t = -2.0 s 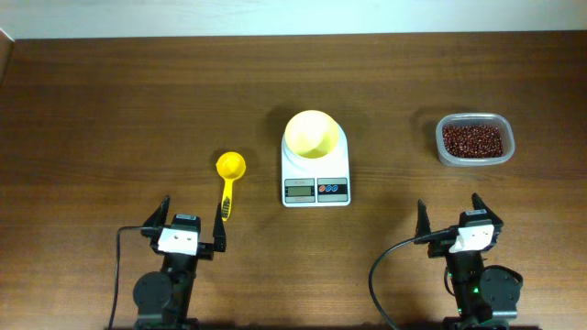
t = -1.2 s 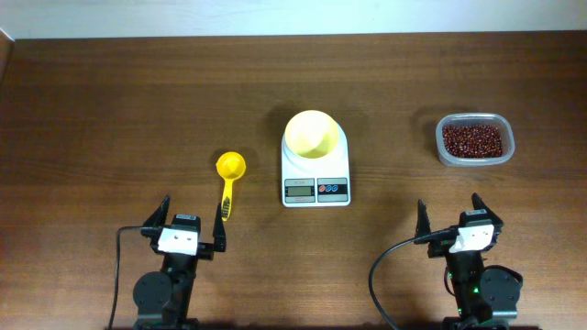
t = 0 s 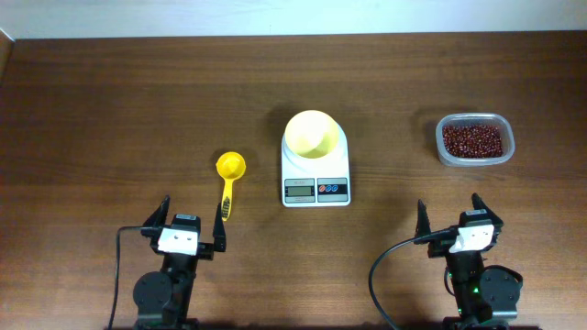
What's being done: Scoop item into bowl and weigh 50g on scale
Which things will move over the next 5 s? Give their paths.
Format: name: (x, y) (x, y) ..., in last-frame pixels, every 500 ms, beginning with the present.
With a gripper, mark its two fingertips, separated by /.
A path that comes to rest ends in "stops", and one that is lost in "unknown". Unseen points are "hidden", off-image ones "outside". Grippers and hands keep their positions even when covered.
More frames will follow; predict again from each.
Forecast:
robot's left gripper: (170, 198)/(219, 204) (170, 198)/(219, 204) (170, 198)/(219, 204) (170, 198)/(219, 204) (170, 198)/(219, 204) (167, 197)/(217, 203) (164, 171)/(214, 177) (169, 138)/(216, 143) (185, 150)/(226, 152) (186, 151)/(226, 153) (191, 166)/(230, 167)

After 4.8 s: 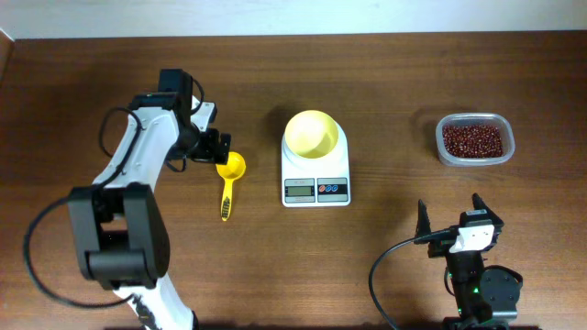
yellow measuring scoop: (229, 180) (229, 180) (229, 180) (229, 180) (223, 180) (217, 177) (215, 154) (221, 132) (235, 129) (241, 130) (242, 113)
robot's left gripper: (188, 158)/(228, 160) (192, 168)/(230, 169) (193, 170)/(231, 171) (193, 171)/(231, 172) (211, 172)/(215, 172) (213, 172)/(213, 172) (205, 134)/(205, 134) (203, 131)/(203, 131) (224, 133)/(224, 133) (223, 136)/(223, 136) (219, 117)/(219, 117)

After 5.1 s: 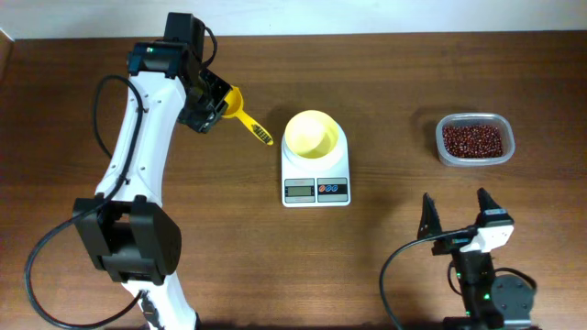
yellow measuring scoop: (242, 109) (249, 107) (278, 106) (298, 108) (315, 112) (324, 114) (328, 115) (344, 109) (379, 107) (436, 120) (470, 136)
robot's left gripper: (222, 117)/(222, 117) (231, 116)/(231, 116) (261, 121)/(261, 121) (283, 121)/(283, 121) (301, 127)/(301, 127) (307, 129)/(307, 129) (307, 136)/(312, 123) (292, 144)/(308, 99) (260, 133)/(276, 84) (251, 131)/(267, 83) (237, 143)/(258, 97)
robot's right gripper: (428, 194)/(479, 190) (377, 135)/(401, 122) (324, 128)/(330, 131) (320, 128)/(330, 136) (325, 121)/(335, 128) (330, 121)/(334, 124) (333, 122)/(333, 122) (338, 119)/(338, 119) (376, 120)/(376, 120) (446, 121)/(446, 121) (473, 146)/(473, 146)

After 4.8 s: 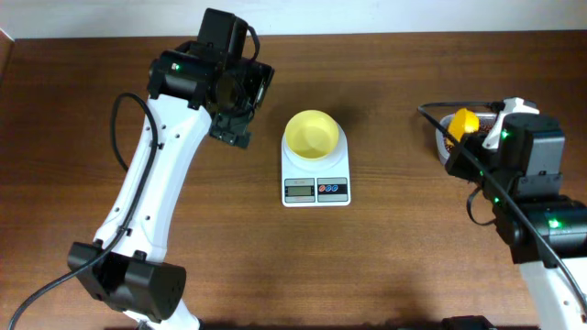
yellow measuring scoop: (469, 133) (471, 140) (474, 146) (475, 150) (473, 151) (471, 152) stops
robot's left gripper: (249, 135)/(265, 87) (245, 118)/(245, 118) (290, 136)/(290, 136) (298, 153)/(298, 153) (308, 173)/(308, 173) (316, 182)/(316, 182) (319, 188)/(319, 188) stops
robot's right gripper: (466, 139)/(466, 139) (474, 155)/(474, 155) (474, 156)/(474, 156) (474, 156)/(474, 156) (469, 156)/(469, 156) (467, 156)/(467, 156) (467, 156)/(467, 156) (467, 158)/(467, 158) stops

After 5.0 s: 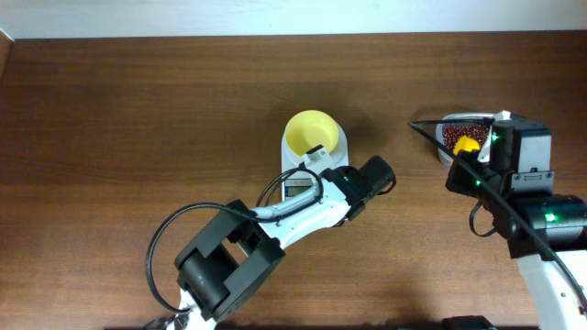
robot's left gripper: (322, 187)/(322, 187) (320, 186)/(320, 186) (320, 186)/(320, 186) (320, 186)/(320, 186) (320, 185)/(320, 185) (320, 186)/(320, 186) (321, 187)/(321, 187) (321, 189)/(321, 189) (319, 193)/(319, 193) (319, 187)/(319, 187) (278, 176)/(326, 170)

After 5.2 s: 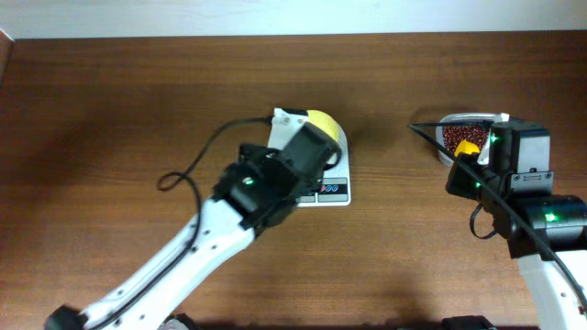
yellow measuring scoop: (470, 159) (470, 159) (467, 161) (467, 161) (467, 161) (467, 161) (467, 162) (467, 164) (470, 160) (505, 139) hidden
robot's left gripper: (256, 154)/(307, 160) (257, 140)/(296, 174) (257, 144)/(292, 180) (242, 156)/(278, 188) (240, 155)/(276, 188) (242, 147)/(279, 181) stops
robot's right gripper: (467, 165)/(467, 165) (466, 166)/(466, 166) (463, 166)/(463, 166) (463, 166)/(463, 166) (463, 166)/(463, 166) (463, 166)/(463, 166) (463, 167)/(463, 167) (463, 169)/(463, 169) (467, 165)/(467, 165) (500, 144)/(500, 144) (488, 130)/(488, 130)

